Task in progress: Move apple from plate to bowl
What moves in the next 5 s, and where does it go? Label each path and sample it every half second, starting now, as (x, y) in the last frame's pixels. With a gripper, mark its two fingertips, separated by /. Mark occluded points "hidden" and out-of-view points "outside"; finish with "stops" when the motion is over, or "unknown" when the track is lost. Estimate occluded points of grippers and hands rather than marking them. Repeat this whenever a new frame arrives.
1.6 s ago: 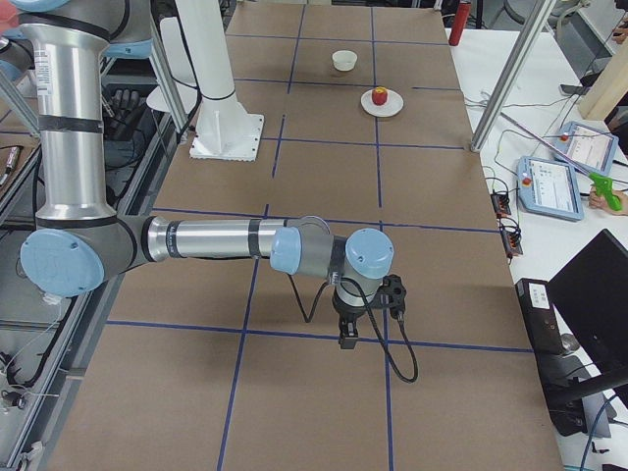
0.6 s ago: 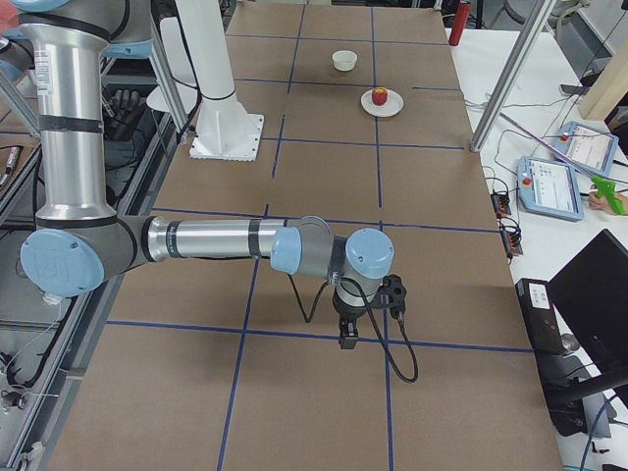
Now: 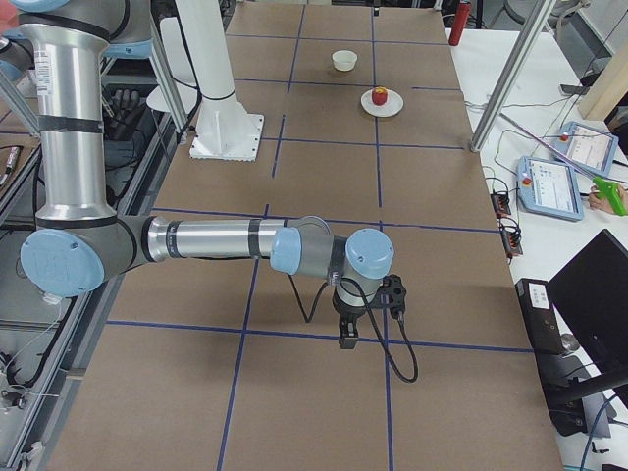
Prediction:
red apple: (380, 96) (380, 96) (380, 96) (380, 96) (380, 96) (380, 96) (380, 96) (379, 92) (376, 73) (372, 56) (358, 49)
right gripper: (377, 16)/(375, 8) (380, 45)/(377, 36) (383, 74)/(379, 65) (383, 88)/(379, 79) (383, 96)/(379, 87) (383, 100)/(379, 91) (383, 101)/(379, 94) (382, 97)/(378, 90) (378, 76)/(375, 70) (374, 59)/(371, 53) (359, 53)/(357, 47)

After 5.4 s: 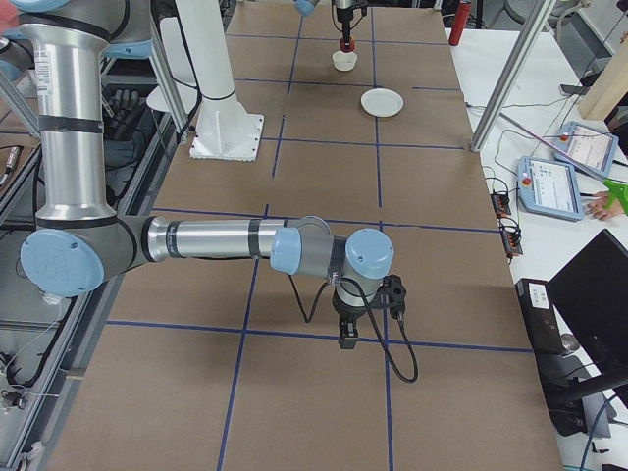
red apple: (346, 44) (345, 49) (343, 56) stops
right gripper: (347, 48)/(346, 42) (346, 52)/(345, 47) (343, 60)/(343, 53) (346, 56)/(345, 49) (351, 47)/(350, 40) (355, 38)/(354, 32) outside outside outside outside outside

